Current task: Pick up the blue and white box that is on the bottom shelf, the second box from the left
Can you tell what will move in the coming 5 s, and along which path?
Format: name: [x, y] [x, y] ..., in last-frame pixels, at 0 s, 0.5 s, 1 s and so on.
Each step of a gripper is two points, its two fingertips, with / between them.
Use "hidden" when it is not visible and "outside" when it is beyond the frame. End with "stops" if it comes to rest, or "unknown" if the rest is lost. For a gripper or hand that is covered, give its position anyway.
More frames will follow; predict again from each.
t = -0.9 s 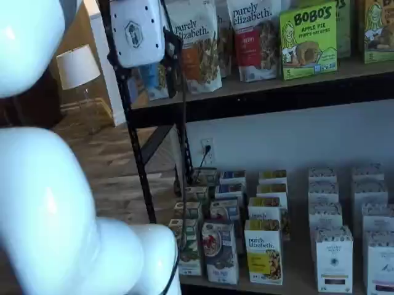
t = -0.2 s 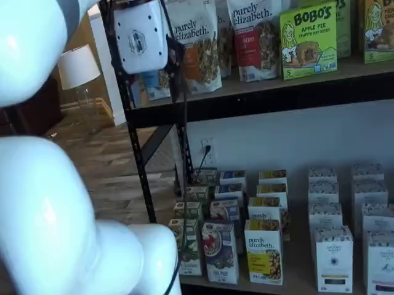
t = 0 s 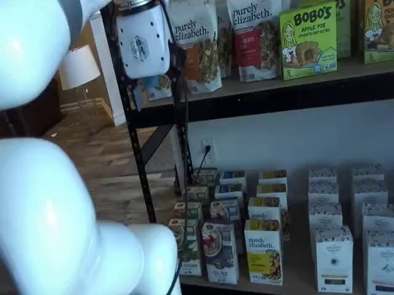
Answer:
gripper: [141, 105]/[176, 101] [150, 122]/[183, 117] [162, 145]/[193, 141] [169, 169]/[199, 167] [177, 193]/[206, 193] [180, 207]/[208, 208] [185, 213]/[212, 213] [187, 217]/[213, 219] [189, 223]/[215, 224] [190, 229]/[215, 229] [191, 233]/[215, 234]

